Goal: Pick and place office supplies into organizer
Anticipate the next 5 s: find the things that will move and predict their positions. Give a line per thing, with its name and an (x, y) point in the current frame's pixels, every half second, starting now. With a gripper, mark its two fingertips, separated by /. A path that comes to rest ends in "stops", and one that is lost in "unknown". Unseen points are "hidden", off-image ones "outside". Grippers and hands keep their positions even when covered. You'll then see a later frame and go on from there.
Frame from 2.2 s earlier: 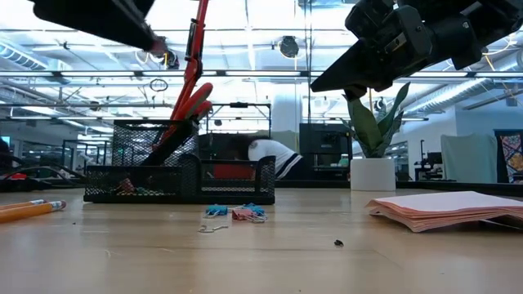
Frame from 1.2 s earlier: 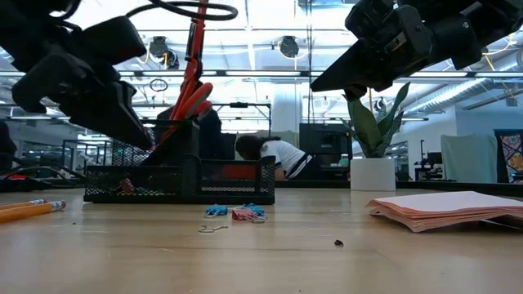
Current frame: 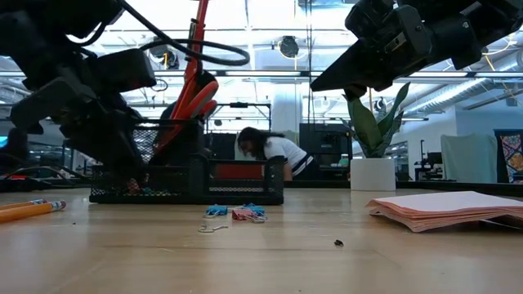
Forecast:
robot's left gripper: (145, 179)/(143, 179) (154, 162)/(149, 163) (154, 159)/(149, 160) (175, 105)/(168, 103) outside (228, 153)/(225, 153) (239, 175)/(215, 177) (258, 190)/(243, 195) (251, 208)/(236, 214) (237, 221)/(218, 227) (231, 226)/(213, 233)

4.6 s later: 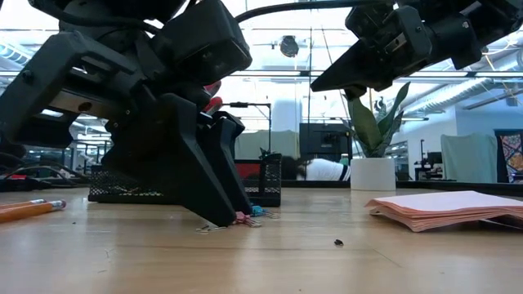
pink binder clip: (243, 219) (242, 219) (241, 190) hidden (169, 28) (154, 55) (135, 103) (134, 153) (138, 177) (139, 190) (139, 191)
robot's left gripper: (234, 223)/(214, 230) (232, 226)/(215, 232) (233, 216)/(226, 219) (233, 39)/(225, 34) (182, 2)/outside (168, 39)/(161, 37) (136, 101)/(133, 99) (134, 161)/(131, 161) (139, 172)/(135, 173) (154, 145)/(144, 144) (78, 63)/(67, 47)

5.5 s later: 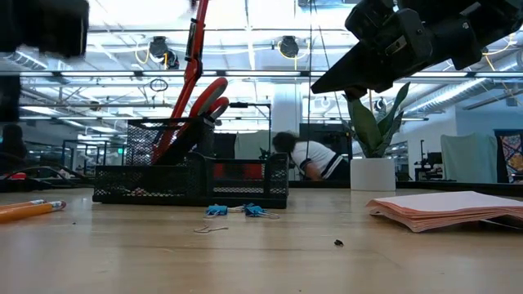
orange pencil: (29, 211) (29, 211) (29, 211) (30, 211) (31, 211) (39, 210) (65, 182) (104, 113) (144, 43) (194, 36) (192, 58)
orange pencil: (20, 205) (20, 205) (20, 205) (20, 205) (20, 205) (23, 205) (28, 205) (32, 204) (35, 204) stops
robot's left gripper: outside outside (16, 208)/(28, 195) (24, 231)/(37, 224) (27, 236)/(36, 243) (37, 238)/(39, 240) (56, 227)/(56, 227) (194, 110)/(194, 109) outside (233, 2)/(233, 1) (209, 26)/(209, 25)

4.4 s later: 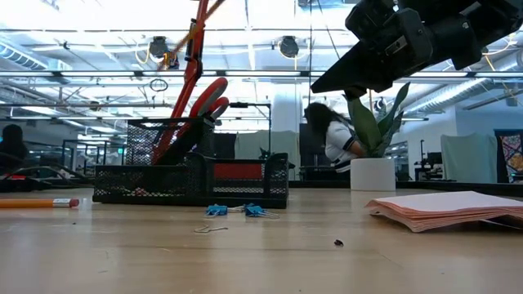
orange pencil: (195, 31) (192, 54) (190, 77) (181, 99) (172, 121) (170, 131) (167, 145) stops
robot's left gripper: outside (212, 18)/(212, 18) (203, 39)/(203, 39) (193, 70)/(193, 70) (181, 96)/(181, 96) (185, 113)/(185, 113) (185, 120)/(184, 119) (199, 52)/(198, 48) (105, 48)/(96, 40) (46, 161)/(28, 161) (54, 191)/(23, 196)

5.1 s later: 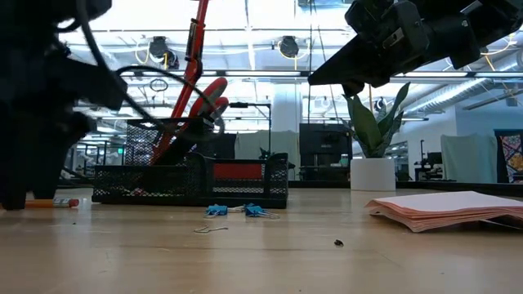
orange pencil: (37, 203) (37, 203) (38, 203) (52, 110) (105, 49) (180, 52) (189, 81) (179, 110) (175, 123) (173, 129) (170, 140)
robot's left gripper: (45, 203)/(14, 209) (46, 211)/(28, 215) (42, 212)/(38, 213) (82, 106)/(78, 104) outside outside (215, 39)/(214, 37) (203, 72)/(203, 70) (192, 96)/(192, 95) (190, 102)/(189, 102) (189, 118)/(189, 117)

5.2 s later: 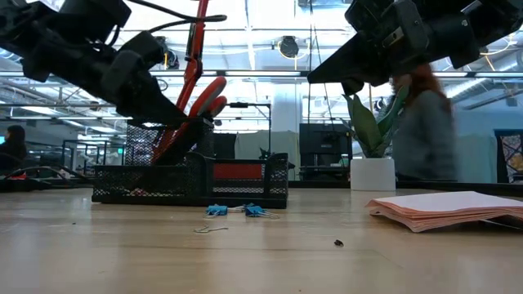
pink sticky note pad: (448, 210) (448, 210) (448, 210) (448, 210) (448, 210) (448, 210) (448, 210) (446, 209) (444, 211) (441, 213) (435, 206)
robot's left gripper: (191, 125)/(191, 125) (192, 71)/(191, 70) (130, 1)/(129, 0) (93, 14)/(92, 13) (81, 93)/(79, 93) (93, 88)/(90, 86) (82, 84)/(79, 83) (74, 83)/(72, 82) stops
robot's right gripper: (307, 75)/(307, 75) (307, 76)/(307, 76) (308, 75)/(308, 75) (325, 73)/(325, 73) (453, 50)/(409, 105) outside/(443, 120) (487, 220)/(414, 182) (510, 239)/(452, 189) (489, 264)/(441, 215) (461, 250)/(458, 246) (432, 183)/(432, 182)

